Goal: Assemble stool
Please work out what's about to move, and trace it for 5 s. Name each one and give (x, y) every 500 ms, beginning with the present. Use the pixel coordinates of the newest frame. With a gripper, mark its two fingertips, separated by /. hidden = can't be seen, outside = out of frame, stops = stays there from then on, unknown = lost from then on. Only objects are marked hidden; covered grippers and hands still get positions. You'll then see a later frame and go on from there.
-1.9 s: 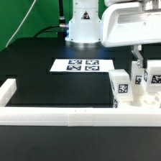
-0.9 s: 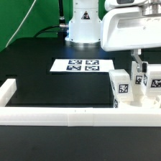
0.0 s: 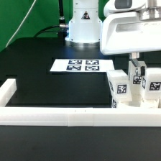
white stool leg: (152, 87) (154, 88) (155, 88) (155, 88) (155, 88) (155, 88) (155, 88) (154, 88) (156, 90) (155, 89) (154, 88)
round white stool seat with two legs: (133, 94) (133, 94) (133, 94) (133, 94) (133, 94) (133, 94) (133, 94) (133, 94) (136, 92) (135, 93) (135, 94)
gripper: (144, 75)/(160, 74) (139, 74)/outside (137, 68)/outside (136, 62)/outside (133, 65)/outside (136, 70)/outside (140, 76)/outside (142, 77)/outside (153, 76)/(154, 76) (150, 76)/(150, 76) (141, 72)/outside

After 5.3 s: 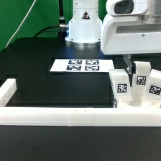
white stool leg: (154, 88) (154, 88) (154, 88) (153, 89) (151, 88) (150, 87) (151, 86) (154, 85) (153, 85) (152, 85) (151, 85)
gripper: (137, 73)/outside (145, 74)/outside (142, 80)/outside (143, 83)/outside (145, 83)/outside (147, 81)/outside (151, 81)/(160, 86) (156, 81)/(159, 86) (160, 83)/(156, 87) outside/(155, 87) outside/(159, 75)

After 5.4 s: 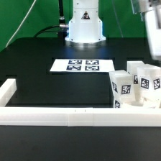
white stool leg: (150, 85) (150, 85) (150, 85) (150, 85) (150, 85) (150, 85) (150, 85) (150, 85) (151, 85) (153, 85) (154, 85)
gripper: outside outside (156, 60)/outside (151, 63)/outside (147, 66)/outside (145, 73)/outside (141, 78)/outside (146, 77)/(158, 74) (144, 77)/(160, 75) (144, 76)/outside (148, 75)/outside

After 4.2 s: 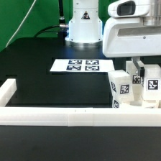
white stool leg: (152, 85) (153, 85) (155, 85) stops
gripper: (144, 76)/(160, 76) (147, 75)/outside (149, 75)/outside (156, 75)/(160, 80) (159, 75)/(158, 80) outside/(156, 80) outside/(155, 81) outside (160, 65)/outside (156, 65)/outside (153, 66)/outside

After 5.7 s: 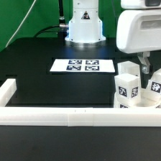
white stool leg: (155, 86) (155, 86) (155, 86) (155, 86) (155, 86) (155, 87) (152, 87) (150, 86) (150, 85) stops
gripper: (150, 72)/outside (151, 74)/outside (150, 80)/outside (152, 78)/(160, 76) (148, 77)/outside (147, 77)/outside (148, 77)/outside (150, 77)/outside (153, 77)/(159, 80) (159, 76)/(157, 79) outside

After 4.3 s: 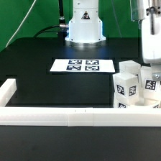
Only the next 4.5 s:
gripper: (159, 76)/(158, 79) (160, 71)/(157, 77) outside (153, 62)/outside (148, 63)/outside (146, 64)/outside (150, 69)/outside (151, 73)/outside (145, 83)/outside (149, 82)/(159, 79)

